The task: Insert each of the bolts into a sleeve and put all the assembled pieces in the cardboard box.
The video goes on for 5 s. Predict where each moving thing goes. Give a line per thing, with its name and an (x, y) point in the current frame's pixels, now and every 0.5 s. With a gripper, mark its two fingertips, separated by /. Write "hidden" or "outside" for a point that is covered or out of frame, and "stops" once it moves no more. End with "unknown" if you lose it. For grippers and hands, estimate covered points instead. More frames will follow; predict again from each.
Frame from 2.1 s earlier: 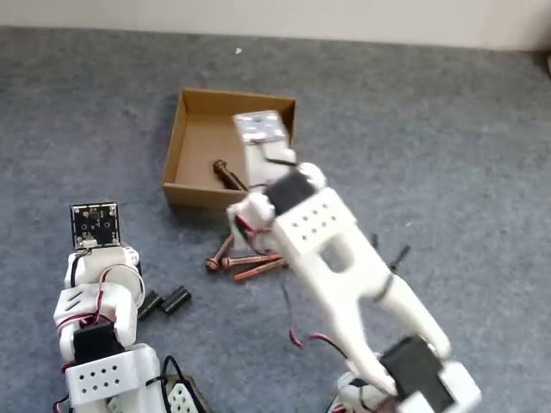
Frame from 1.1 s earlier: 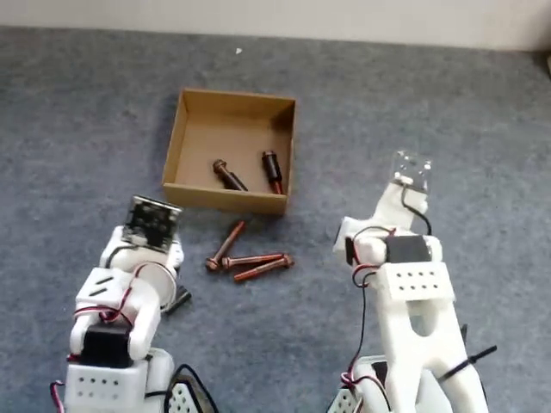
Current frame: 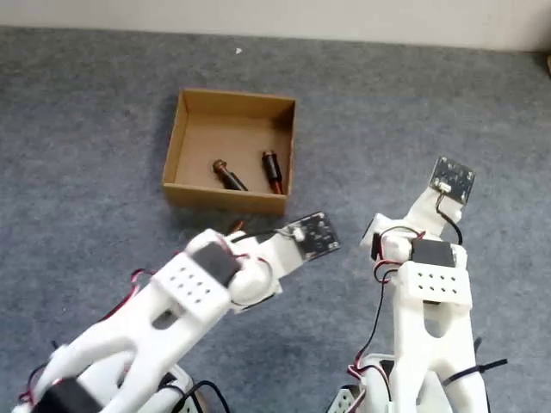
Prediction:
copper bolt: hidden hidden hidden hidden hidden hidden hidden hidden hidden (215, 187) (237, 193)
black sleeve: hidden hidden hidden hidden hidden hidden (380, 225) (348, 224) (295, 224) (259, 213) (255, 203)
left gripper: (243, 268)/(253, 286) (250, 263)/(261, 283) (251, 260)/(263, 279) (254, 261)/(265, 277) (259, 263)/(267, 275) (259, 262)/(266, 272) (234, 252)/(244, 261) (210, 228)/(224, 235) (196, 197)/(213, 202) (204, 186)/(225, 192) (225, 191)/(247, 199)
right gripper: (372, 241)/(385, 247) (372, 241)/(385, 247) (372, 241)/(385, 247) (372, 241)/(385, 247) (372, 241)/(385, 247) (372, 241)/(385, 247) (369, 232)/(385, 238) (336, 228)/(354, 231) (285, 231)/(302, 228) (251, 222)/(267, 215) (247, 212)/(263, 203)

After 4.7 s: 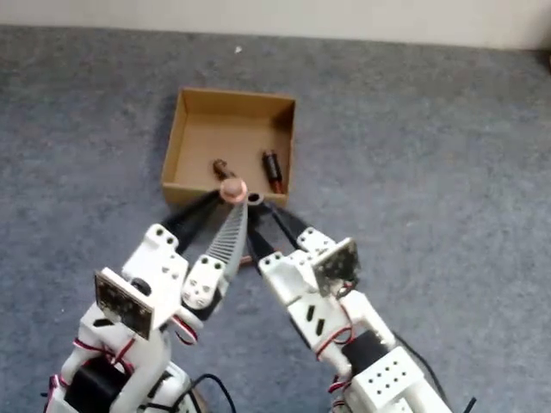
copper bolt: (233, 194) (239, 191) (234, 183) (238, 168) (249, 167) (255, 178) (262, 191) (277, 211) (292, 232) (292, 209) (288, 176)
black sleeve: (255, 203) (255, 202) (254, 202) (254, 203) (255, 204) (255, 204) (259, 207) (276, 222) (293, 237) (293, 213) (289, 180)
left gripper: (221, 194)/(243, 201) (228, 190)/(250, 198) (222, 181)/(245, 188) (228, 162)/(249, 167) (240, 160)/(259, 165) (247, 173)/(265, 179) (243, 185)/(262, 190) (202, 194)/(221, 194) (161, 203)/(180, 199) (146, 218)/(165, 213) (138, 234)/(158, 229)
right gripper: (247, 213)/(263, 204) (247, 212)/(263, 203) (246, 212)/(263, 202) (246, 212)/(263, 202) (247, 213)/(264, 202) (247, 213)/(265, 202) (251, 215)/(269, 205) (268, 228)/(285, 220) (285, 241)/(302, 235) (285, 219)/(303, 213) (281, 188)/(299, 182)

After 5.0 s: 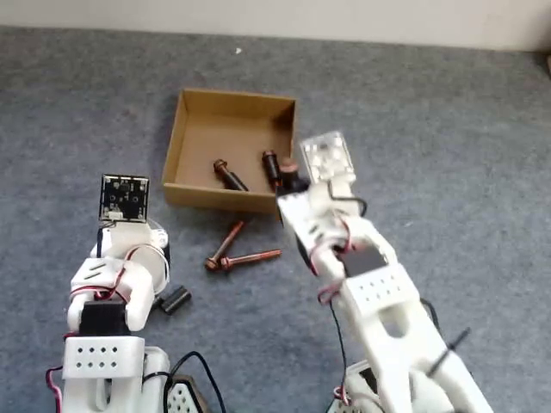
copper bolt: (288, 176) hidden hidden hidden (258, 170) stops
black sleeve: (289, 180) hidden hidden hidden (259, 174) stops
left gripper: (138, 234)/(158, 229) (121, 240)/(139, 234) (103, 245)/(121, 239) (86, 251)/(102, 244) (70, 258)/(87, 251) (64, 260)/(81, 252) stops
right gripper: (281, 188)/(299, 182) (265, 195)/(282, 189) (250, 201)/(266, 195) (227, 220)/(242, 213) (181, 279)/(199, 268) (163, 298)/(183, 284) (163, 308)/(184, 294) (168, 311)/(189, 295) (176, 313)/(197, 297) stops

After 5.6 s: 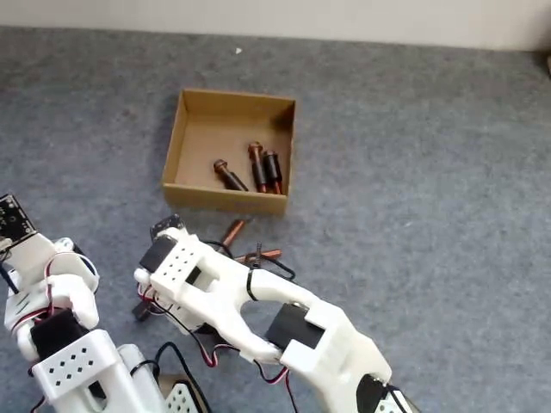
left gripper: (64, 260)/(81, 252) (64, 260)/(81, 252) (64, 260)/(81, 252) (65, 259)/(82, 252) (69, 258)/(86, 250) (73, 256)/(90, 249) (133, 242)/(153, 242) (173, 241)/(194, 243) (199, 248)/(220, 249) (225, 255)/(246, 255) (223, 257)/(245, 252)
right gripper: (172, 308)/(186, 295) (175, 302)/(187, 292) (188, 295)/(200, 286) (193, 293)/(206, 283) (213, 281)/(226, 272) (233, 268)/(246, 261) (300, 258)/(314, 256) (331, 251)/(346, 253) (338, 247)/(354, 250) (346, 244)/(362, 247) (346, 244)/(362, 247)

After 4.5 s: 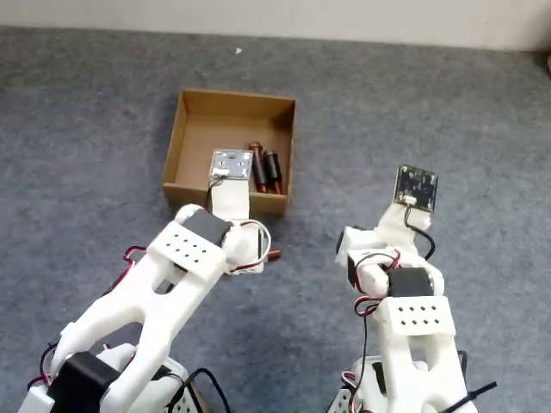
copper bolt: (251, 259) (251, 259) (251, 259) (252, 262) (252, 264) (249, 266) (248, 270) (247, 273) (241, 278) (237, 272) (231, 247)
left gripper: (225, 255)/(246, 255) (223, 257)/(245, 252) (221, 259)/(244, 249) (219, 256)/(236, 247) (218, 254)/(230, 246) (219, 253)/(235, 247) (229, 268)/(266, 259) (226, 272)/(252, 263) (226, 271)/(243, 264) (225, 260)/(238, 256) (220, 234)/(236, 233)
right gripper: (346, 244)/(362, 247) (346, 244)/(362, 247) (346, 244)/(362, 247) (346, 244)/(362, 247) (346, 244)/(362, 247) (346, 244)/(362, 247) (346, 244)/(362, 247) (346, 244)/(362, 247) (346, 244)/(362, 247) (345, 240)/(362, 244) (333, 238)/(353, 242)

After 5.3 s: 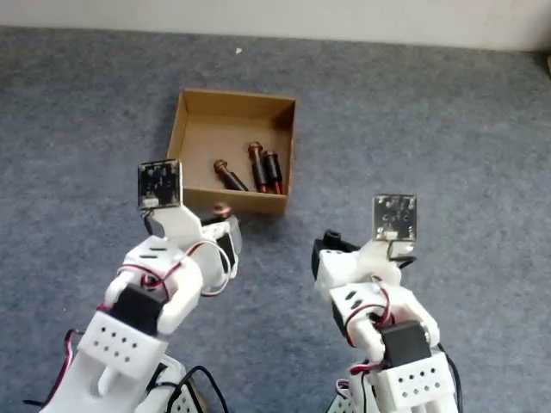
black sleeve: (331, 242) (311, 250) (291, 259) (278, 261) (271, 255) (271, 251) (271, 251) (272, 252) (273, 251) (275, 249) (276, 247)
copper bolt: (224, 229) (227, 225) (231, 222) (236, 213) (247, 205) (259, 211) (260, 215) (260, 219) (262, 225) (267, 231) (272, 238)
left gripper: (214, 218)/(232, 218) (216, 214)/(235, 215) (220, 210)/(239, 212) (221, 201)/(243, 202) (229, 194)/(252, 194) (241, 200)/(264, 200) (242, 204)/(264, 205) (242, 208)/(264, 209) (245, 213)/(267, 215) (252, 220)/(273, 224) (258, 228)/(279, 232)
right gripper: (319, 244)/(339, 244) (300, 253)/(320, 251) (281, 262)/(301, 258) (267, 266)/(287, 258) (261, 260)/(280, 250) (261, 256)/(279, 245) (262, 256)/(280, 245) (262, 256)/(280, 245) (263, 255)/(282, 244) (266, 253)/(284, 242) (268, 251)/(286, 239)

